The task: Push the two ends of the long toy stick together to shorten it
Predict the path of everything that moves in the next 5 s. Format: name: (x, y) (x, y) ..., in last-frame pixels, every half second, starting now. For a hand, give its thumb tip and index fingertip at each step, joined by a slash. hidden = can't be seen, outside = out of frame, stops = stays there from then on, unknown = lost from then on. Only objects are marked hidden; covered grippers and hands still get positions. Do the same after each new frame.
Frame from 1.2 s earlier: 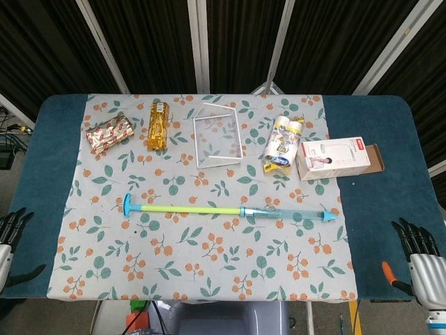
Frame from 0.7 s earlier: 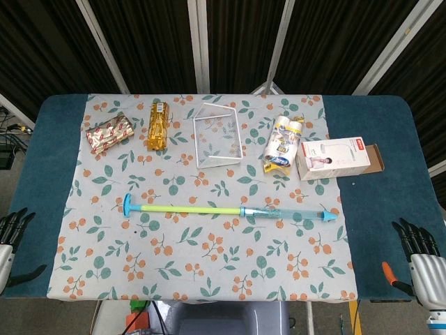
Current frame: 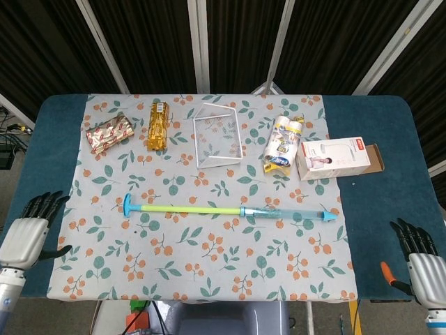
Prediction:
green and blue toy water pump stick: (230, 211) (230, 211) (230, 211) (230, 211) (230, 211) (230, 211) (232, 214) (236, 217) (237, 220) stops
left robot hand: (71, 246)/(70, 197) (116, 225)/(117, 204) (135, 215)/(138, 200) (139, 215)/(141, 201) (138, 214)/(141, 203) (137, 215)/(139, 204) (138, 216)/(140, 206) (141, 219)/(143, 209) (141, 221)/(143, 212) stops
right robot hand: (383, 262)/(390, 222) (381, 262)/(389, 222) (381, 263)/(389, 222) (381, 263)/(389, 223) (381, 263)/(389, 223) (381, 263)/(389, 223) (377, 261)/(384, 221) (360, 252)/(364, 212) (341, 235)/(340, 196) (339, 230)/(335, 196) (339, 232)/(335, 207)

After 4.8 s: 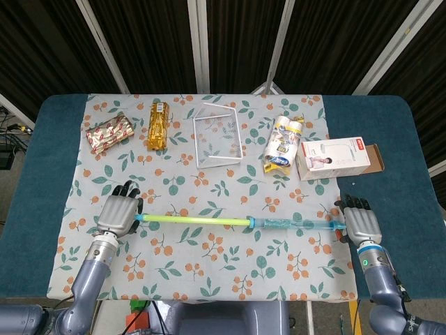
green and blue toy water pump stick: (235, 222) (234, 222) (233, 223) (232, 223) (229, 220) (226, 218) (225, 221) (228, 224) (231, 225) (229, 228) (228, 232)
left robot hand: (138, 222)/(140, 212) (138, 221)/(140, 211) (137, 222)/(139, 212) (137, 222)/(139, 212) (142, 221)/(144, 211) (148, 220)/(151, 210) (160, 221)/(162, 211) (169, 225)/(172, 215) (174, 227)/(177, 217) (177, 234)/(183, 213) (160, 240)/(170, 205)
right robot hand: (340, 231)/(336, 203) (338, 232)/(333, 213) (334, 234)/(330, 221) (330, 234)/(328, 222) (323, 229)/(319, 216) (310, 227)/(307, 214) (293, 232)/(291, 219) (287, 233)/(286, 221) (287, 233)/(286, 221) (287, 234)/(285, 217) (303, 235)/(299, 197)

